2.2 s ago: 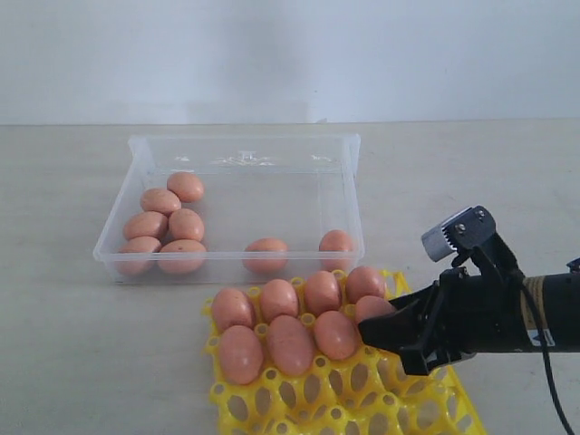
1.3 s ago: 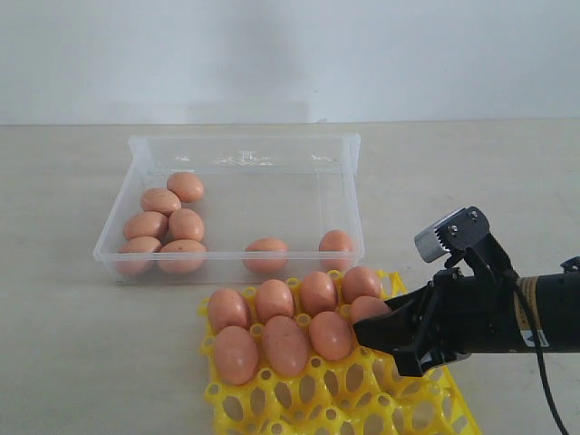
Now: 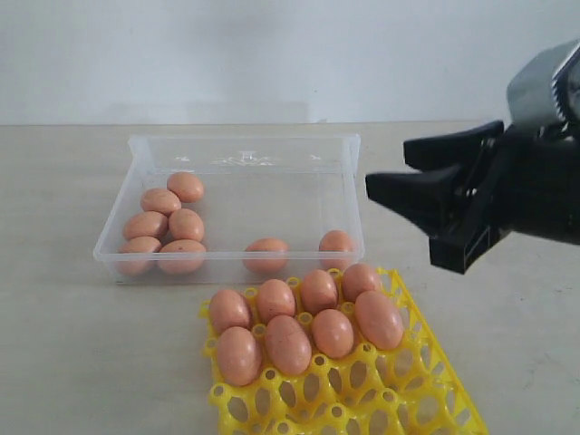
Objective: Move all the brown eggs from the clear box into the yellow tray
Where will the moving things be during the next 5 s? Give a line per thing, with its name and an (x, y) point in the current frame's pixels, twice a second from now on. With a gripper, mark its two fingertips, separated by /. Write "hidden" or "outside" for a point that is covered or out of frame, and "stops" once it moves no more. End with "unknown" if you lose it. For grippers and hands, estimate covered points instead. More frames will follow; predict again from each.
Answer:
brown egg: (187, 226) (187, 226) (187, 226) (187, 226) (187, 226) (187, 226) (187, 226) (190, 227) (199, 230) (199, 224) (199, 209)
robot's right gripper: (370, 183)/(403, 152) outside (200, 90)/(200, 90) (259, 81)/(259, 80) (311, 80)/(311, 80) (211, 188)/(212, 187) (155, 185)/(192, 174) (173, 210)/(207, 200) (174, 230)/(208, 219) (177, 223)/(205, 213) (173, 200)/(202, 193)

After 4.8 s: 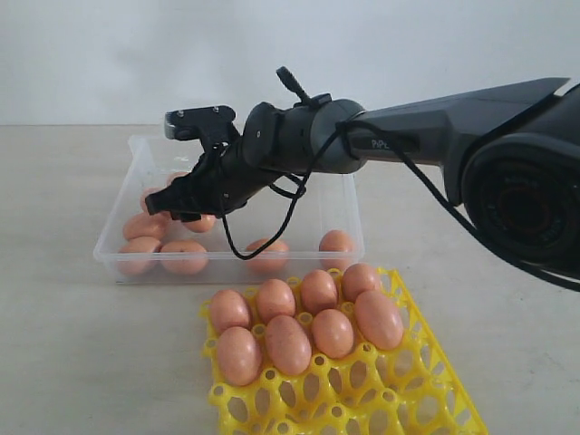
brown egg: (198, 218) (202, 194) (246, 165) (249, 159) (183, 232) (208, 355) (224, 395) (238, 396) (240, 391) (240, 393) (239, 405)
robot's right gripper: (175, 211)/(203, 204) (181, 187)/(210, 180) (223, 169)/(256, 157) (217, 160)/(258, 144) (135, 231)/(179, 198) (202, 382)/(234, 340) (197, 416)/(225, 372) (213, 415)/(238, 371) (213, 413)/(239, 369) (213, 412)/(239, 368) (207, 422)/(244, 359)

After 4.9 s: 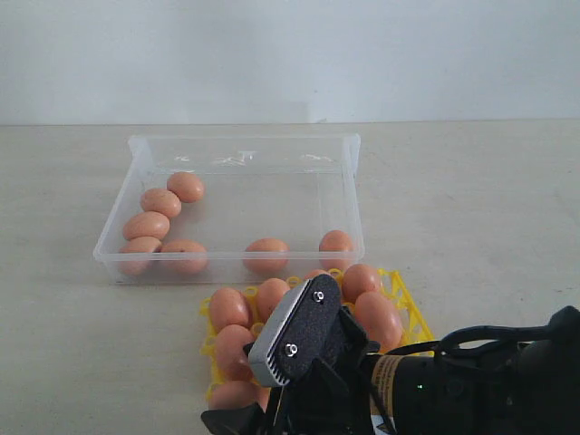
robot's right gripper: (207, 423)/(245, 359) (171, 340)/(212, 292) (248, 380)/(249, 380) (253, 383)/(253, 383) (221, 263)/(222, 262) (324, 161)/(325, 160) (446, 310)/(447, 309) (385, 341)/(385, 340) (315, 311)/(315, 310) (206, 260)/(206, 260) (125, 313)/(125, 313)

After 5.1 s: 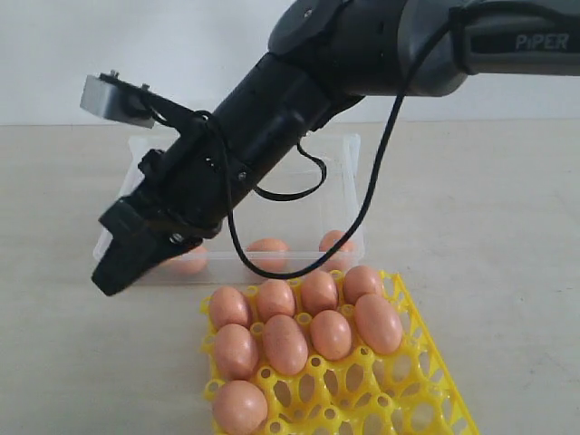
brown egg: (266, 256) (266, 256) (266, 256) (266, 256) (266, 256) (266, 256) (266, 256) (273, 252) (273, 249) (272, 236) (267, 216)
robot's right gripper: (101, 287)/(101, 287) (156, 222)/(156, 222) (248, 226)/(252, 211) (259, 237)/(262, 203) (256, 238)/(261, 199) (224, 214)/(239, 176) (249, 208)/(272, 179) (254, 266)/(266, 236) (250, 267)/(263, 236) (253, 263)/(265, 240) (247, 249)/(266, 229)

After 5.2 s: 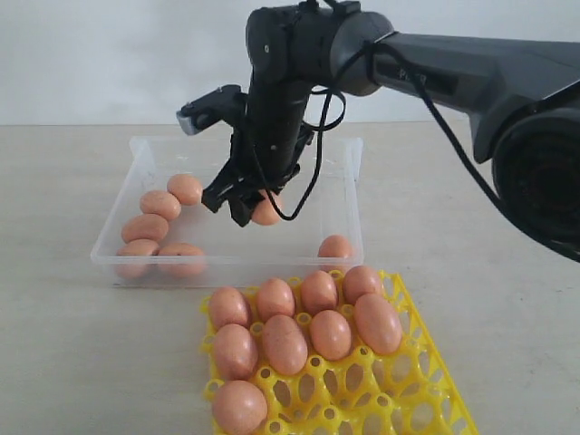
brown egg: (265, 208) hidden hidden hidden hidden (365, 328) (312, 318) (275, 309) (262, 361) (259, 372) (263, 372)
robot's right gripper: (240, 222)/(262, 204) (224, 140)/(257, 128) (249, 11)/outside (319, 67)/(364, 54) (362, 268)/(398, 250) (342, 346)/(369, 304) (272, 346)/(296, 302) (229, 299)/(256, 260) (225, 380)/(248, 339) (221, 396)/(242, 352) (222, 399)/(241, 350)

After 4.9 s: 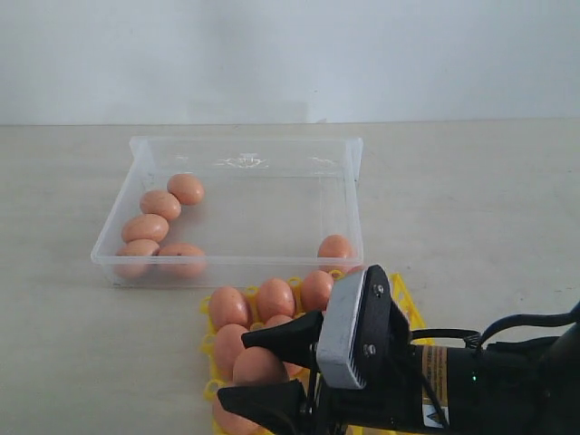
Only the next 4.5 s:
brown egg: (260, 372) (273, 370) (285, 390) (289, 359) (287, 360) (293, 389) hidden (295, 396) stops
robot's right gripper: (222, 399)/(241, 350) (234, 397)/(250, 344) (251, 422)/(265, 368) (254, 375)/(275, 332) (250, 381)/(273, 339) (245, 398)/(274, 341) (241, 254)/(257, 240) (272, 39)/(272, 39) (267, 174)/(267, 174) (184, 217)/(184, 216)

